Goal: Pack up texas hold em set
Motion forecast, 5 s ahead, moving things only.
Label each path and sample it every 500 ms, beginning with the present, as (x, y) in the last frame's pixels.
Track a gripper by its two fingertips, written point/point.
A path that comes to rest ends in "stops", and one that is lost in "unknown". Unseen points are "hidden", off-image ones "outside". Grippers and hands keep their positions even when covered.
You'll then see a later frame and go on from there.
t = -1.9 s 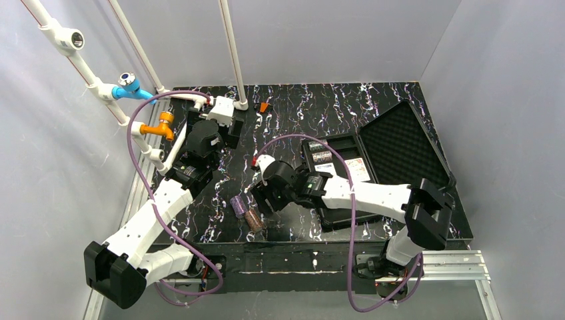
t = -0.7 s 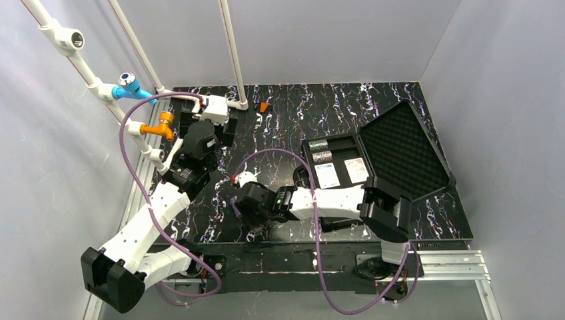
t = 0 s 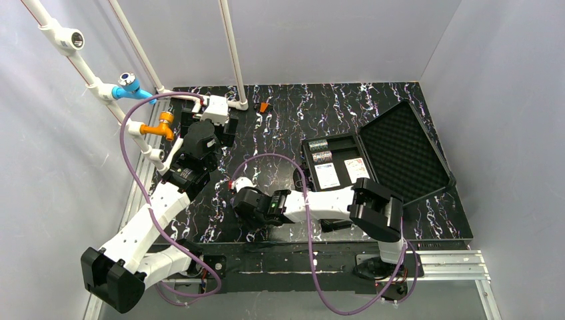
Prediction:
purple poker chip stack: (238, 207) (238, 207) (238, 207) (238, 207) (238, 207) (238, 207) (239, 207) (239, 207) (241, 206) (245, 198) (250, 175)
robot's left gripper: (194, 118)/(223, 124) (194, 118)/(224, 124) (196, 118)/(225, 124) (206, 123)/(235, 128) (216, 152)/(241, 154) (221, 187)/(240, 184) (228, 202)/(242, 198) (232, 206)/(243, 202) (238, 204)/(246, 202) (242, 184)/(251, 184) (246, 160)/(255, 162)
robot's right gripper: (248, 224)/(259, 215) (249, 226)/(259, 217) (261, 222)/(271, 214) (277, 206)/(289, 200) (299, 187)/(311, 183) (308, 177)/(321, 174) (314, 174)/(327, 171) (317, 177)/(330, 174) (320, 174)/(333, 171) (330, 164)/(343, 164) (339, 144)/(350, 150)

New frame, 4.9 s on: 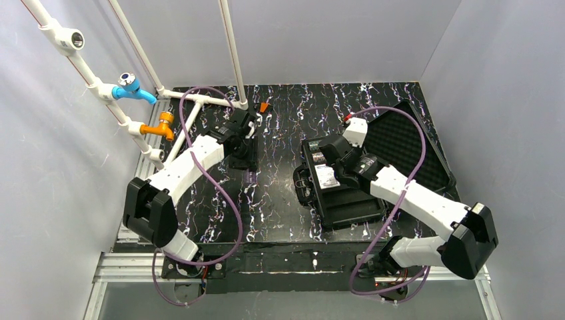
robot's right gripper: (335, 154)/(349, 157) (343, 140)/(353, 149) (340, 140)/(347, 150) (342, 136)/(348, 147) (339, 137)/(345, 147) (339, 136)/(344, 147) (335, 130)/(342, 145) (335, 127)/(346, 143) (346, 126)/(353, 128) (347, 135)/(349, 135) (341, 135)/(343, 135)

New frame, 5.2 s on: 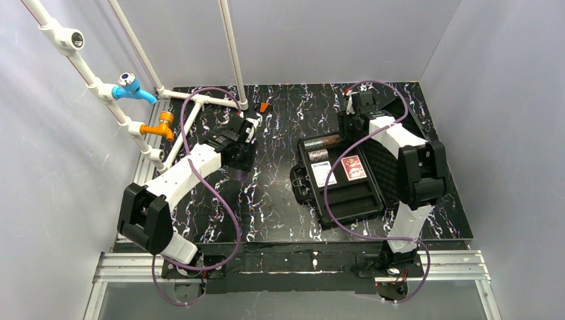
purple poker chip stack: (242, 173) (246, 172) (256, 172) (263, 171) (267, 169) (269, 167) (270, 165) (270, 165) (268, 165) (267, 165) hidden
robot's left gripper: (240, 165)/(248, 168) (244, 163)/(252, 165) (254, 162)/(262, 165) (262, 162)/(269, 165) (266, 162)/(272, 166) (268, 163)/(274, 167) (267, 162)/(273, 167) (266, 162)/(272, 166) (265, 161)/(271, 166) (263, 161)/(272, 166) (256, 153)/(274, 166)
robot's right gripper: (339, 136)/(353, 135) (324, 134)/(343, 131) (301, 160)/(315, 148) (286, 175)/(294, 158) (276, 185)/(282, 165) (270, 178)/(278, 160) (265, 176)/(276, 162) (262, 174)/(271, 163) (262, 172)/(269, 164) (262, 173)/(269, 164) (265, 177)/(273, 170)

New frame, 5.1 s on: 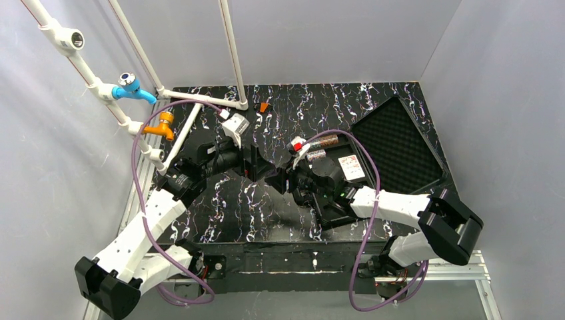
purple poker chip stack: hidden (292, 162) hidden hidden hidden hidden (336, 148) stops
robot's left gripper: (257, 153)/(274, 166) (245, 149)/(266, 161) (236, 145)/(259, 155) (226, 146)/(251, 153) (224, 147)/(250, 154) stops
robot's right gripper: (265, 177)/(273, 170) (278, 170)/(289, 165) (300, 162)/(312, 160) (322, 150)/(334, 155) (345, 142)/(354, 151) (341, 140)/(348, 150) (337, 140)/(344, 151) (333, 143)/(339, 154) (331, 143)/(336, 154) (328, 139)/(335, 155) (332, 131)/(343, 151)

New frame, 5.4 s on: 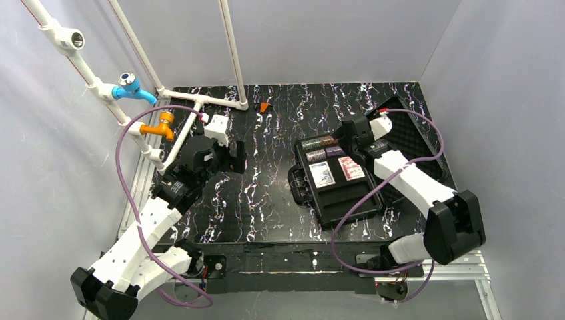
robot's right gripper: (338, 132)/(352, 148) (349, 133)/(355, 133) (348, 146)/(350, 146) (346, 148)/(348, 147) (343, 150)/(344, 150) (343, 146)/(348, 146) (341, 127)/(364, 126) (380, 106)/(406, 112) (445, 111)/(462, 128) (443, 127)/(451, 137) (436, 139)/(443, 149)

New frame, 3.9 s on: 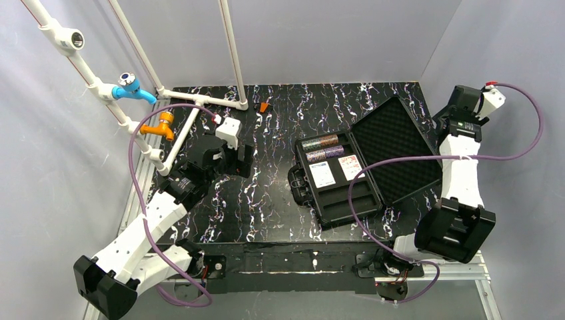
black hinged poker case: (367, 163) (367, 163) (367, 163) (366, 163) (363, 162) (360, 162) (357, 161) (352, 163) (346, 166) (343, 169) (340, 174)
robot's left gripper: (228, 150)/(252, 159) (228, 149)/(252, 158) (227, 149)/(251, 158) (240, 157)/(262, 167) (264, 158)/(283, 169) (278, 158)/(296, 169) (315, 159)/(331, 164) (349, 143)/(363, 147) (354, 146)/(368, 151) (333, 157)/(348, 164) (308, 174)/(323, 182)
robot's right gripper: (447, 117)/(459, 130) (440, 138)/(447, 148) (430, 137)/(437, 147) (425, 132)/(432, 143) (416, 124)/(422, 135) (393, 131)/(400, 140) (390, 131)/(397, 141) (384, 130)/(392, 139) (373, 131)/(382, 140) (362, 133)/(372, 140) (343, 149)/(353, 154)

